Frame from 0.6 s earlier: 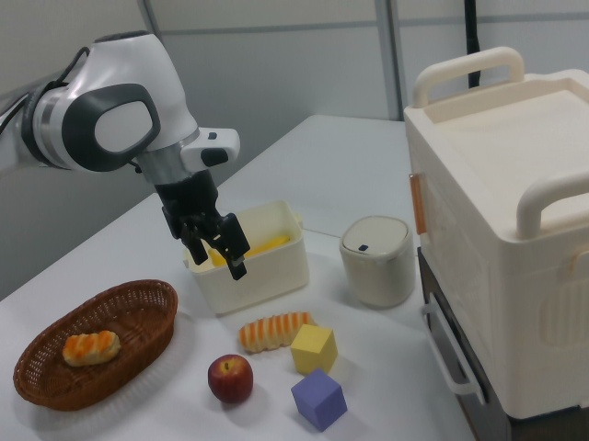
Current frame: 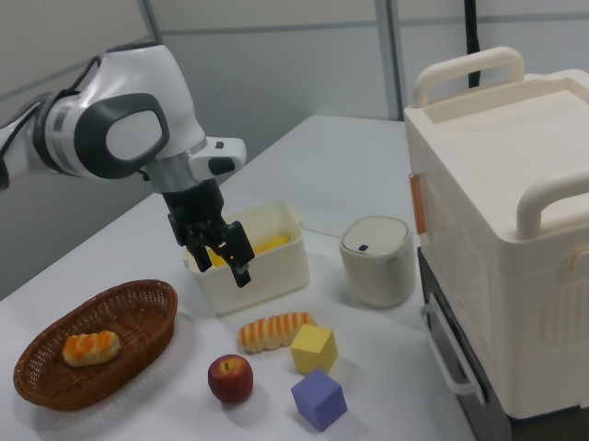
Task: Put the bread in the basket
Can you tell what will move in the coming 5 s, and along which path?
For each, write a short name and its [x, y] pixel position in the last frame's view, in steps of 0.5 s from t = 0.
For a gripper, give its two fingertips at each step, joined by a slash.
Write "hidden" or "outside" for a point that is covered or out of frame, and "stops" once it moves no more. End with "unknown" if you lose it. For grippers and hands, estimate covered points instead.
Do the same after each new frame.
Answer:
long striped bread: [277, 332] [277, 332] [277, 332] [277, 331] [272, 324] [254, 318] [236, 312] [203, 306] [131, 300] [125, 320] [125, 343]
gripper: [244, 282]/[209, 269] [267, 295]/[234, 280] [272, 322]/[247, 303] [273, 344]/[250, 323] [272, 347]/[251, 325] [267, 339]/[258, 330] [252, 334]/[241, 325] [193, 317]/[180, 311] [125, 310]/[109, 306] [109, 295]/[82, 288] [183, 263]/[153, 257]

